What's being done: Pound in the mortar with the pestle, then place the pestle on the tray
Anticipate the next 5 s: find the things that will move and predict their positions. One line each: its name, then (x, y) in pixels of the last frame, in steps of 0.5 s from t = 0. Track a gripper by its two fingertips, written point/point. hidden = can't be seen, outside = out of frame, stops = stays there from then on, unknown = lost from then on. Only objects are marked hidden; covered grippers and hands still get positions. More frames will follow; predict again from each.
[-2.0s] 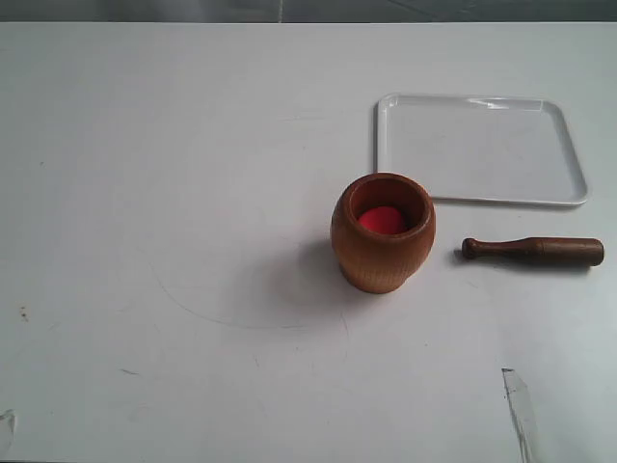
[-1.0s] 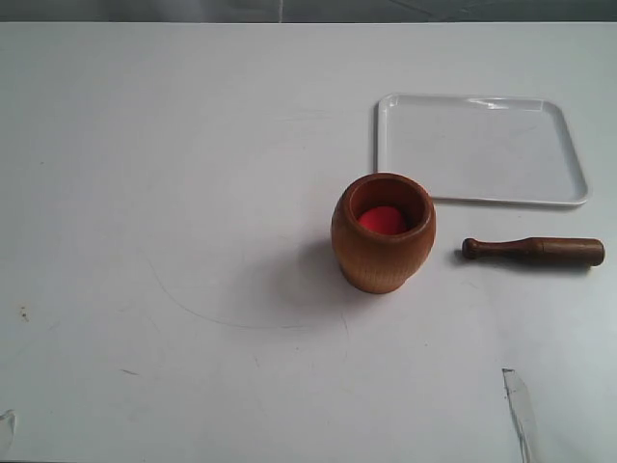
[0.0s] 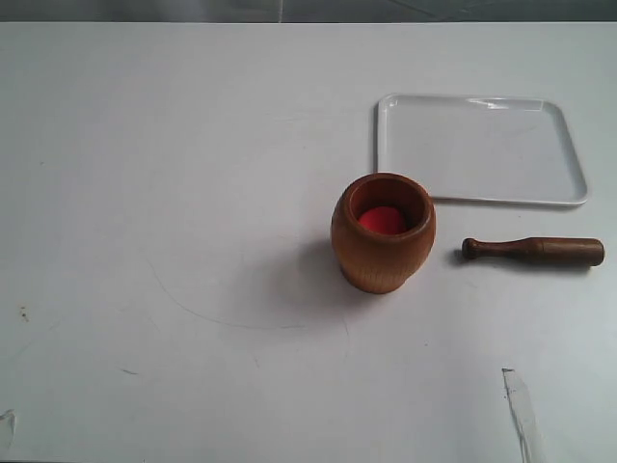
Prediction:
wooden pestle: (533, 251) (533, 251) (533, 251) (533, 251) (533, 251) (533, 251) (534, 253) (540, 241) (540, 150) (530, 78) (474, 82)
robot's right gripper: outside (524, 202)/(524, 202) (490, 235)/(489, 223) (480, 266)/(478, 222) (477, 273)/(474, 237) (481, 267)/(480, 241) (482, 275)/(482, 250) (496, 268)/(500, 253) (521, 251)/(526, 236) outside outside

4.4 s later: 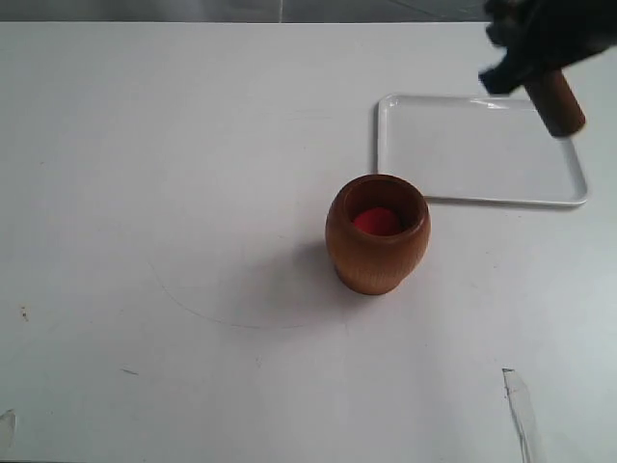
wooden pestle: (541, 77) (485, 81) (429, 85) (407, 124) (391, 171) (376, 181) (407, 102) (374, 183) (393, 121) (381, 147) (371, 163)
robot's right gripper: (495, 26)/(514, 10) outside (418, 12)/outside (400, 97)/(423, 84) (372, 125)/(392, 112) (353, 151)/(371, 139) (397, 47)/(422, 33) (349, 157)/(367, 144) (384, 46)/(408, 32) (353, 117)/(373, 104) (341, 146)/(359, 133)

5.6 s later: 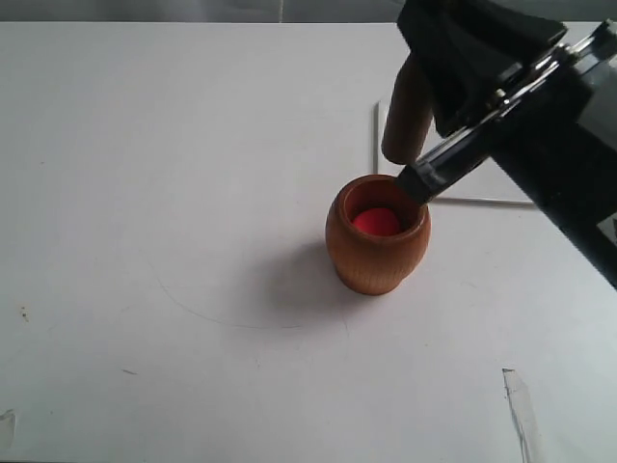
wooden pestle: (418, 73) (369, 177) (397, 120) (510, 42) (498, 89) (498, 145) (483, 146) (476, 146) (465, 150) stops
robot's right gripper: outside (345, 142)/(363, 129) (349, 124)/(368, 112) outside (480, 55)/(499, 50) (465, 109)/(481, 103) (449, 128)/(463, 123) (440, 104)/(478, 89) outside outside outside

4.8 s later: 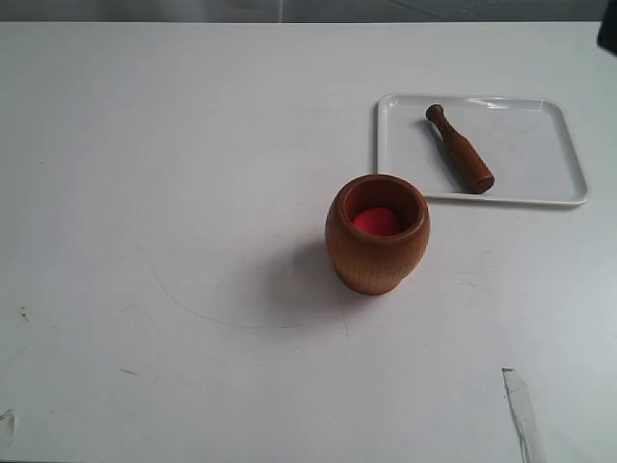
robot's right gripper: (614, 6)/(614, 6) outside outside outside outside outside outside outside stops

